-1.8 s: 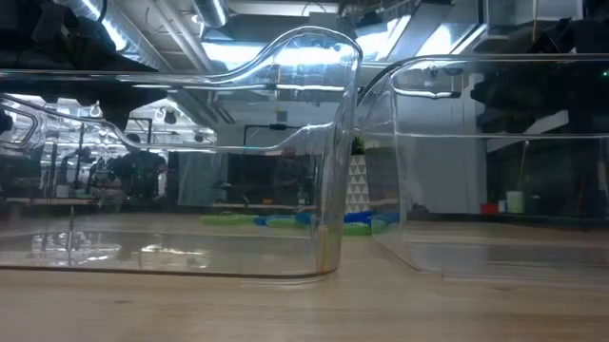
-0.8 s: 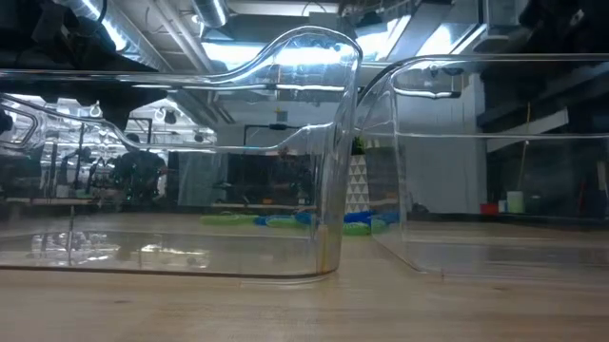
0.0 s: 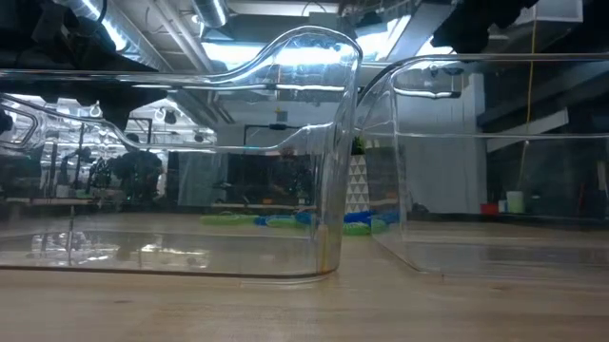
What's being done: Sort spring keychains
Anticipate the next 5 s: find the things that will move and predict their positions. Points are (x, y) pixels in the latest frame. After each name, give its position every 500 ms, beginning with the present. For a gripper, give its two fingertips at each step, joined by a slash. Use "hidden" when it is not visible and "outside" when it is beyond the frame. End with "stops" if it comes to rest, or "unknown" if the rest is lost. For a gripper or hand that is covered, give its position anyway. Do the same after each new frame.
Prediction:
blue spring keychain: (359, 218) (359, 218) (359, 218) (359, 218) (359, 218) (359, 218) (357, 217) (350, 183) (339, 133) hidden hidden
robot's right gripper: outside/(423, 7) (406, 52)/(405, 58) (382, 96)/(383, 99) (371, 125)/(372, 134) (366, 158)/(367, 159) (371, 185)/(373, 186) (374, 186)/(374, 186) (371, 167)/(371, 167) (348, 112)/(348, 112) (310, 39)/(311, 39) (312, 13)/(312, 14)

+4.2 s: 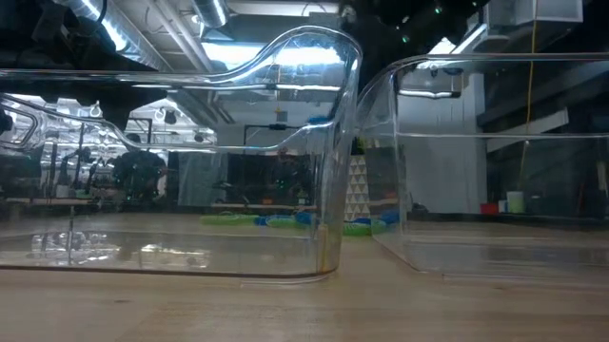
blue spring keychain: (335, 116) hidden hidden hidden hidden hidden hidden (590, 47) (584, 158) (577, 245) (577, 245)
robot's right gripper: (334, 89)/(334, 89) (310, 31)/(310, 32) outside outside outside outside outside outside outside outside outside

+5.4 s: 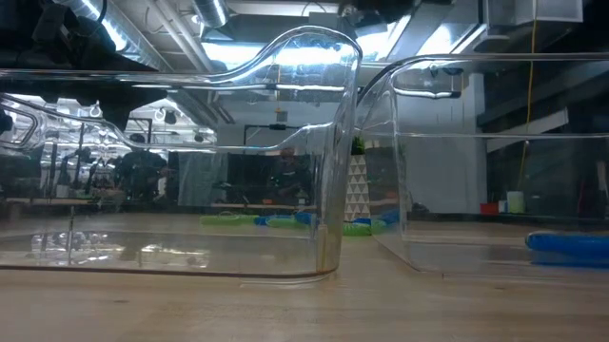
blue spring keychain: (377, 220) (377, 220) (377, 220) (377, 220) (377, 220) (377, 220) (377, 220) (378, 220) (379, 184) (380, 96) (385, 20)
robot's right gripper: outside outside outside/(322, 8) (328, 51)/(328, 65) (386, 149)/(387, 156) (390, 176)/(395, 180) (388, 197)/(393, 199) (390, 198)/(392, 199) (384, 168)/(385, 170) (366, 86)/(366, 88) (369, 3)/(369, 7)

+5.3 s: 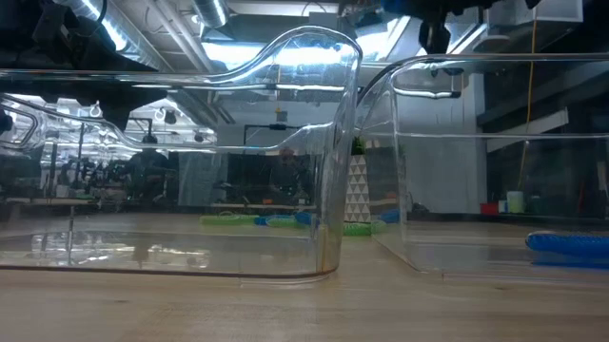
blue spring keychain: (397, 2) hidden hidden hidden hidden hidden hidden (558, 21) (535, 102) (528, 235) (528, 235)
robot's right gripper: outside outside outside outside outside outside outside outside (526, 12)/(518, 23) (569, 38)/(542, 62) (590, 11)/(552, 60)

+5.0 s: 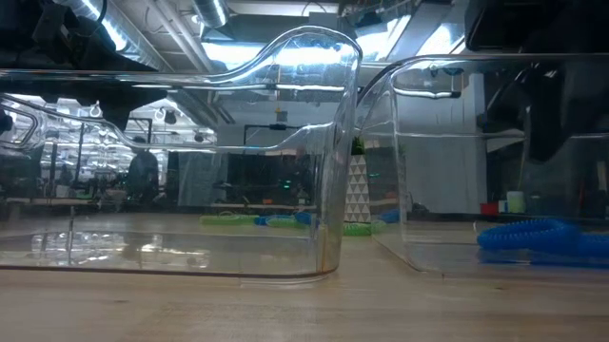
blue spring keychain: (577, 245) (577, 245) (577, 245) (577, 245) (577, 245) (577, 245) (558, 242) (546, 240) (537, 239) stops
blue spring keychain: (528, 235) (530, 235) (530, 235) (530, 235) (530, 235) (530, 235) (511, 232) (499, 230) (491, 230) stops
clear plastic bin: (509, 167) (509, 167) (509, 167) (509, 167) (509, 167) (509, 167) (502, 169) (498, 170) stops
robot's right gripper: (590, 11)/(552, 60) outside outside outside (346, 57)/(348, 69) (359, 127)/(356, 134) (367, 163)/(367, 170) (358, 156)/(366, 168) (343, 162)/(359, 171) (360, 170)/(379, 177) (369, 186)/(388, 192)

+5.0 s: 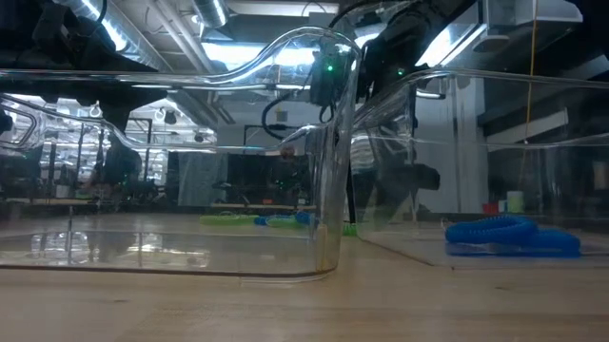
green spring keychain: (363, 228) (367, 226) (376, 219) (378, 214) hidden hidden hidden hidden hidden hidden hidden
robot's right gripper: (369, 186)/(388, 192) (376, 195)/(393, 196) (391, 194)/(400, 192) (395, 194)/(396, 194) (384, 172)/(384, 172) (340, 123)/(340, 124) (305, 45)/(305, 45) outside outside outside outside

